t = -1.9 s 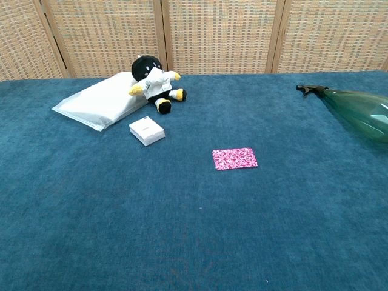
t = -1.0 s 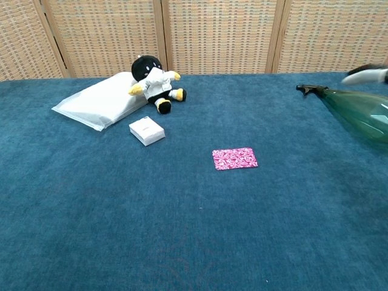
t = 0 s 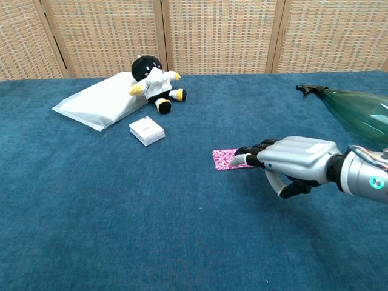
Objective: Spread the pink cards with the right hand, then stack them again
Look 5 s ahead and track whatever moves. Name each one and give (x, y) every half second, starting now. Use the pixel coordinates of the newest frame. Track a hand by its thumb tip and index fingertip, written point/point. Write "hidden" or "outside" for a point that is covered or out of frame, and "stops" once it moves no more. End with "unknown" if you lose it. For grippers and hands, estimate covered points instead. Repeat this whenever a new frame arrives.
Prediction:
pink patterned card: (235, 159) (235, 159) (241, 165) (272, 182) (290, 192) stops
pink patterned card: (235, 159) (235, 159) (239, 164) (240, 165) (241, 165) (241, 165) (245, 164) (278, 156) (308, 148) stops
silver robot hand: (267, 170)/(232, 164) (256, 169)/(226, 163) (264, 176)/(233, 174) (302, 191)/(265, 190) (303, 180)/(263, 178) (258, 157)/(224, 152) (264, 167)/(233, 163) (298, 159)/(268, 156) (322, 150)/(293, 139) (284, 164)/(261, 137) (253, 169)/(238, 141)

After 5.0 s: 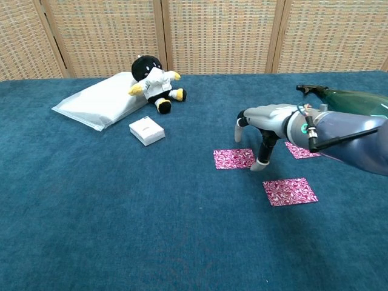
pink patterned card: (235, 159) (235, 159) (235, 159) (235, 159) (235, 159) (235, 159) (234, 158) (234, 157) (234, 155) (247, 156) (271, 170)
silver robot hand: (253, 169)/(238, 141) (244, 167)/(231, 142) (240, 174)/(227, 148) (240, 174)/(227, 148) (239, 174)/(227, 149) (239, 172)/(227, 149) (237, 168)/(226, 148) (236, 167)/(226, 147) (238, 165)/(227, 145) (251, 165)/(239, 145) (277, 181)/(263, 158)

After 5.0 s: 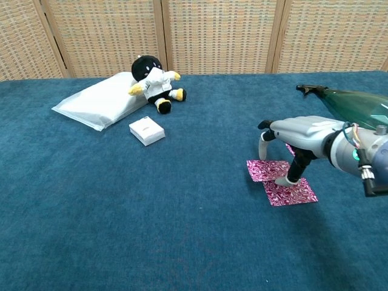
pink patterned card: (271, 170) (290, 178) (290, 189) (290, 190) (292, 192) stops
silver robot hand: (277, 181)/(263, 158) (296, 190)/(281, 165) (297, 202)/(281, 177) (297, 203)/(280, 177) (301, 204)/(284, 179) (305, 207)/(285, 180) (303, 205)/(282, 175) (304, 194)/(281, 161) (310, 158)/(290, 128) (314, 156)/(298, 131) (315, 158)/(297, 134)

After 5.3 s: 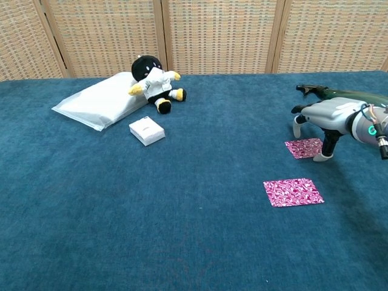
pink patterned card: (308, 148) (308, 148) (308, 148) (308, 148) (307, 148) (305, 147) (303, 147) (304, 145) (310, 147) (315, 159) (312, 178)
silver robot hand: (315, 159)/(297, 136) (315, 161)/(298, 138) (314, 161)/(296, 139) (313, 160)/(295, 139) (311, 159)/(294, 139) (309, 158)/(293, 138) (306, 157)/(292, 138) (307, 156)/(293, 136) (314, 158)/(299, 137) (320, 171)/(303, 147) (319, 191)/(300, 165)

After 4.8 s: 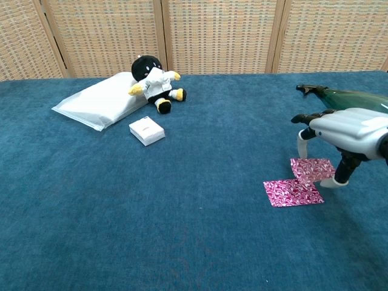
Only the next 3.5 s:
pink patterned card: (316, 170) (307, 190) (298, 190) (293, 190) stops
silver robot hand: (323, 184)/(303, 158) (315, 202)/(296, 176) (304, 204)/(287, 178) (299, 203)/(283, 177) (299, 204)/(283, 176) (297, 204)/(278, 173) (307, 173)/(282, 132) outside

